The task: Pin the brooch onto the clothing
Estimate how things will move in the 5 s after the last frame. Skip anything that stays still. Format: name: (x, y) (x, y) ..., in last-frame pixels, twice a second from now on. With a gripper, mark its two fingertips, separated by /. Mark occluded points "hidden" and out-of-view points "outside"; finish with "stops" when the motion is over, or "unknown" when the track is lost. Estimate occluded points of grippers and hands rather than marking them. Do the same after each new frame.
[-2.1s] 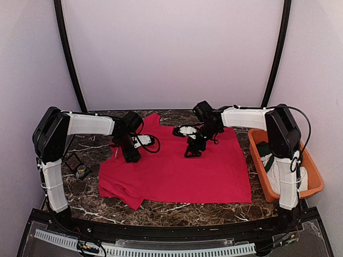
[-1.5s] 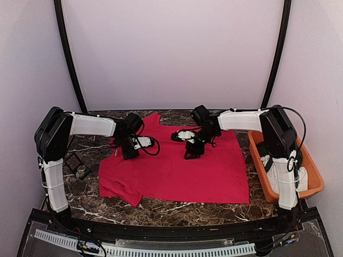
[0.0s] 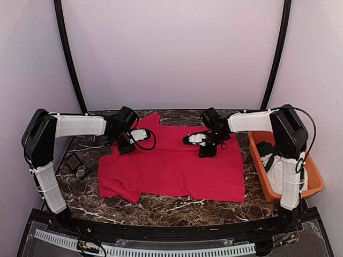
robot's left gripper: (129, 146)/(129, 147) (129, 146)/(129, 147) (128, 146)/(129, 146) (128, 146)/(129, 146) (128, 145)/(128, 145) (128, 145)/(128, 145) (127, 145)/(128, 145) (127, 144)/(127, 144) (131, 145)/(131, 145) (128, 145)/(130, 151) (109, 117)/(122, 131)
robot's right gripper: (200, 156)/(201, 149) (204, 151)/(204, 150) (204, 152)/(205, 147) (202, 151)/(203, 148) (205, 149)/(207, 141) (204, 154)/(206, 145) (205, 150)/(206, 146) (207, 144)/(207, 144) (213, 144)/(213, 143) (212, 150)/(213, 143) (207, 142)/(210, 127)

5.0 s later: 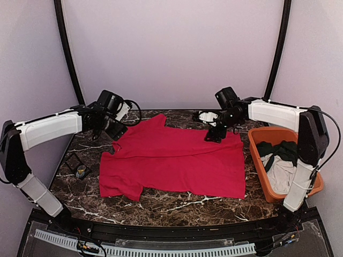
round brooch: (81, 170) (81, 170) (81, 170) (81, 170) (81, 170) (82, 169) (82, 169) (92, 161) (104, 152) (116, 143) (134, 146)
robot's left gripper: (106, 116)/(120, 130) (74, 128)/(93, 135) (78, 155)/(94, 160) (79, 165)/(95, 165) (75, 170)/(91, 169) (78, 169)/(92, 167) (80, 168)/(90, 167) (81, 168)/(89, 167) (80, 157)/(88, 156) (104, 143)/(110, 141) (133, 148)/(134, 148)
robot's right gripper: (206, 140)/(209, 125) (197, 125)/(207, 110) (196, 132)/(205, 117) (195, 131)/(204, 115) (194, 132)/(203, 116) (193, 134)/(202, 117) (193, 136)/(201, 120) (193, 137)/(201, 121) (193, 137)/(201, 121) (194, 144)/(195, 121) (194, 149)/(188, 120)

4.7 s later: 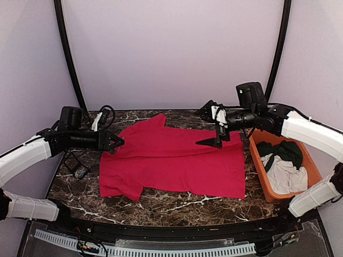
round brooch: (124, 141) (139, 149) (152, 156) (154, 158) (155, 160) (155, 163) (155, 164) (155, 166) (155, 167) (152, 167) (162, 150)
robot's left gripper: (118, 143)/(123, 142) (139, 151)/(138, 151) (151, 160)/(149, 159) (153, 162)/(153, 160) (153, 164)/(154, 162) (154, 165)/(154, 163) (154, 166)/(154, 164) (154, 167)/(154, 165) (154, 168)/(155, 166) (146, 152)/(149, 152) (130, 139)/(138, 147)
robot's right gripper: (196, 143)/(194, 115) (186, 154)/(178, 123) (171, 151)/(164, 128) (161, 163)/(155, 150) (160, 165)/(153, 153) (159, 166)/(153, 156) (157, 166)/(153, 160) (156, 166)/(153, 162) (155, 165)/(155, 165) (157, 168)/(157, 168) (164, 147)/(164, 146)

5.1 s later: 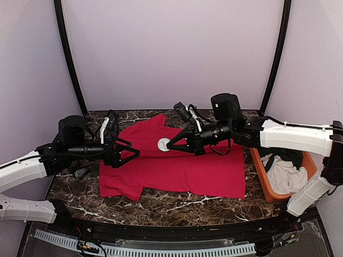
round brooch: (165, 145) (167, 145) (167, 144) (166, 146) (166, 148) (165, 152) (164, 156) stops
robot's left gripper: (132, 144)/(139, 152) (148, 147)/(152, 152) (158, 148)/(161, 151) (162, 146)/(163, 148) (164, 148)/(164, 148) (162, 154)/(162, 154) (161, 157)/(161, 158) stops
robot's right gripper: (167, 147)/(167, 146) (170, 147)/(170, 147) (169, 146)/(169, 146) (168, 148)/(168, 148) (168, 151)/(168, 151) (173, 153)/(173, 150) (173, 157)/(171, 154) (169, 157)/(168, 155) (167, 160)/(167, 158) stops

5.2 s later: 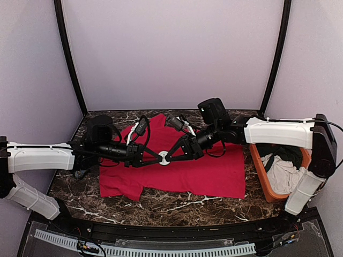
round brooch: (164, 158) (164, 158) (163, 156) (165, 154) (167, 151) (166, 150) (166, 149) (166, 150) (166, 152) (164, 154) (162, 156)
robot's left gripper: (162, 159)/(162, 159) (161, 159)/(161, 159) (161, 158)/(161, 158) (162, 158)/(162, 159) (163, 156)/(163, 156) (165, 154)/(164, 154) (164, 153)/(164, 153) (165, 154)/(165, 154) (164, 155)/(164, 155) (163, 157)/(164, 157) (159, 158)/(161, 158)
robot's right gripper: (166, 160)/(166, 159) (166, 160)/(166, 159) (166, 157)/(166, 157) (166, 156)/(166, 156) (169, 152)/(169, 152) (167, 151)/(167, 151) (168, 151)/(168, 151) (168, 152)/(168, 152) (167, 155)/(167, 154) (167, 157)/(167, 156) (164, 158)/(164, 157)

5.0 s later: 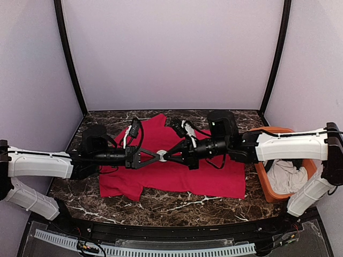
round brooch: (162, 156) (160, 151) (160, 151) (163, 152) (166, 155) (171, 157) (185, 154) (184, 144) (173, 131) (174, 139) (171, 139)
robot's left gripper: (157, 156)/(159, 157) (139, 146)/(146, 148) (138, 152)/(148, 155) (139, 145)/(150, 149) (119, 138)/(138, 146) (124, 137)/(137, 152) (126, 139)/(138, 155) (124, 139)/(135, 153) (128, 141)/(136, 157) (136, 147)/(139, 155) (137, 147)/(140, 153)
robot's right gripper: (164, 157)/(164, 157) (164, 152)/(164, 152) (160, 155)/(160, 155) (162, 153)/(162, 153) (169, 155)/(169, 155) (168, 157)/(169, 157) (188, 155)/(189, 155) (192, 141)/(193, 141) (174, 131)/(174, 131) (176, 140)/(176, 140) (168, 140)/(168, 141)

